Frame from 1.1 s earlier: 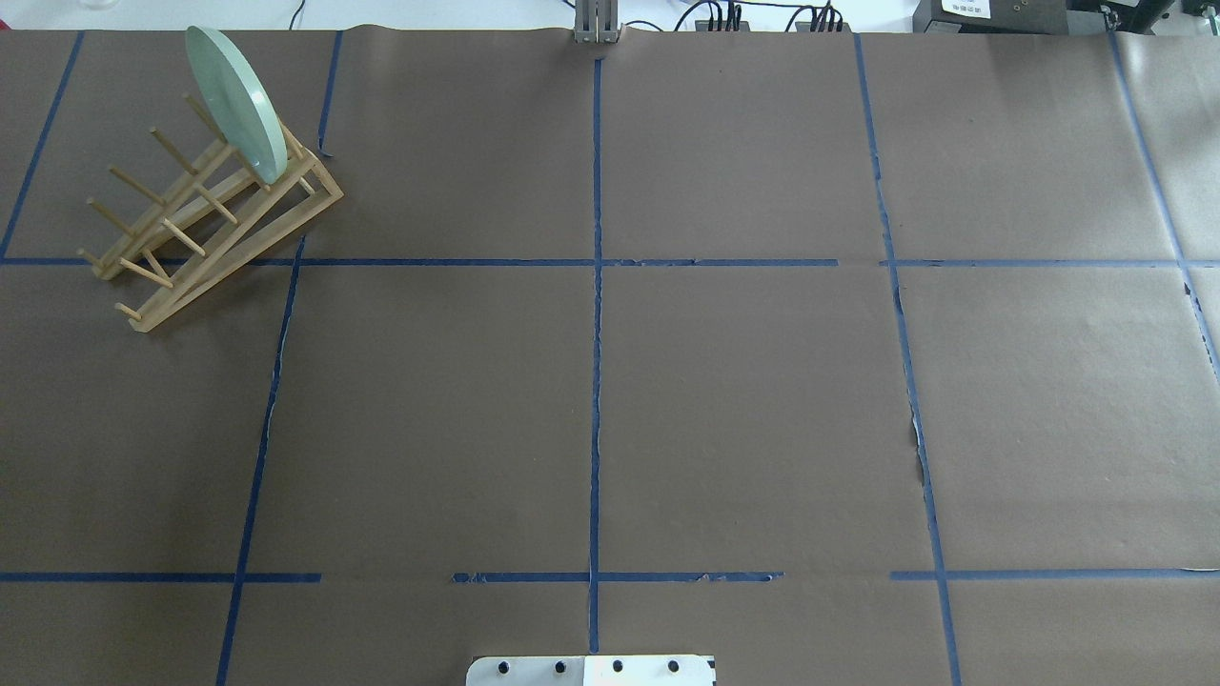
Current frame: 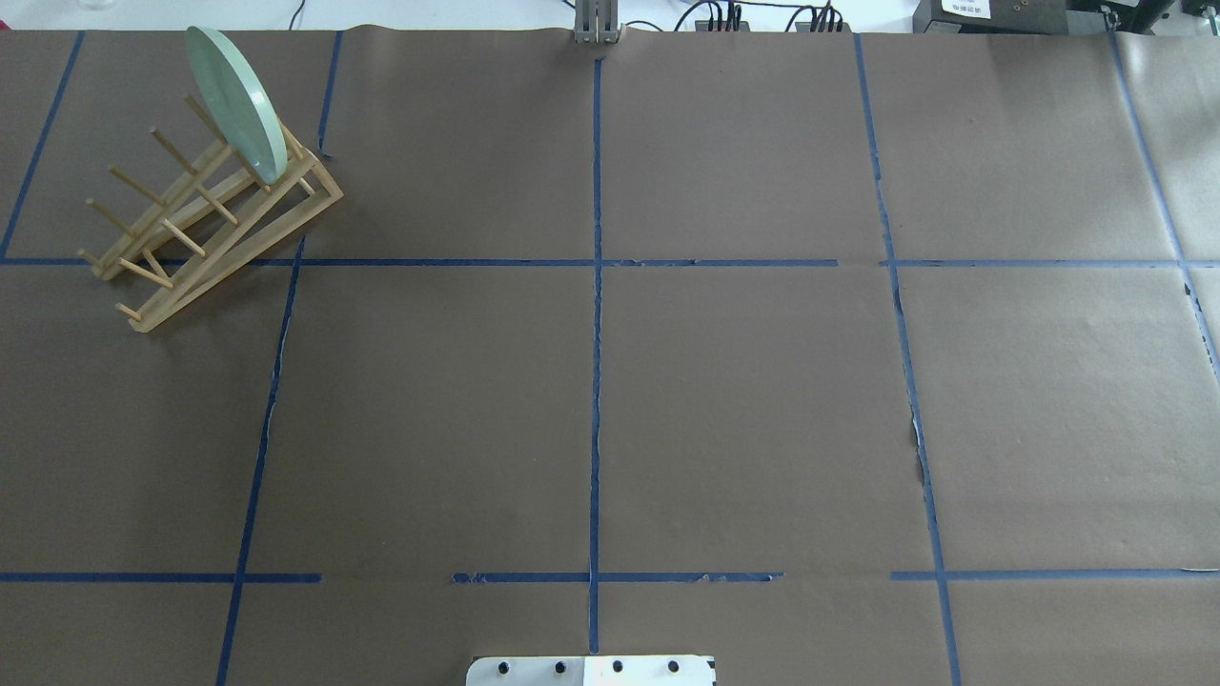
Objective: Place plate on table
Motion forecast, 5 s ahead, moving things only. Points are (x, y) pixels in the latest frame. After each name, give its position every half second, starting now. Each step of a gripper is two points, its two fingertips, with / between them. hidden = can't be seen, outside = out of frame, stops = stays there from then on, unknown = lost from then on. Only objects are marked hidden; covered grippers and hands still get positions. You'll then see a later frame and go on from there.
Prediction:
pale green plate: (236, 105) (236, 105) (236, 105) (236, 105) (236, 105) (229, 84) (208, 27) (268, 14) (343, 133) (374, 304) (387, 385)
robot's left gripper: outside outside (61, 49)/outside (180, 78)/(200, 5) (215, 76)/(230, 11) (226, 33)/(227, 30) outside outside (389, 52)/(391, 50) (431, 271)/(433, 270) (451, 366)/(453, 366)

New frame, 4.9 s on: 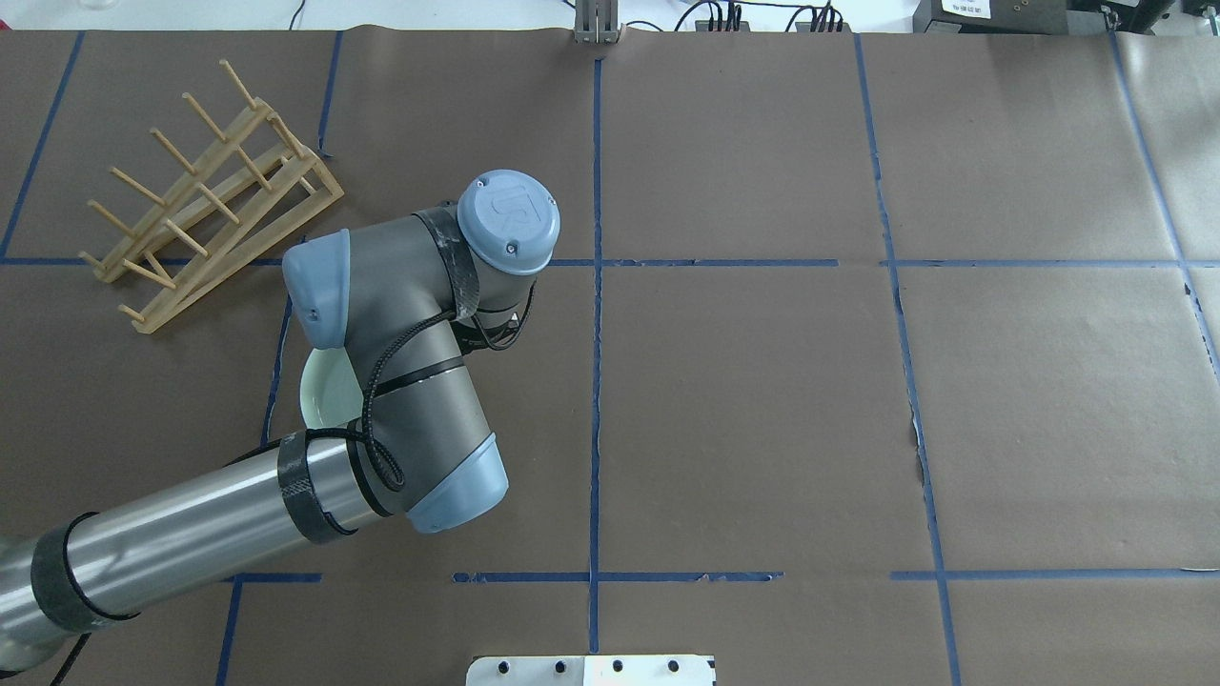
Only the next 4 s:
pale green plate: (385, 381) (396, 402) stops
robot's left gripper: (448, 355)/(450, 355) (459, 379)/(461, 379) (430, 350)/(481, 343) (264, 179)/(349, 190) outside outside outside outside outside

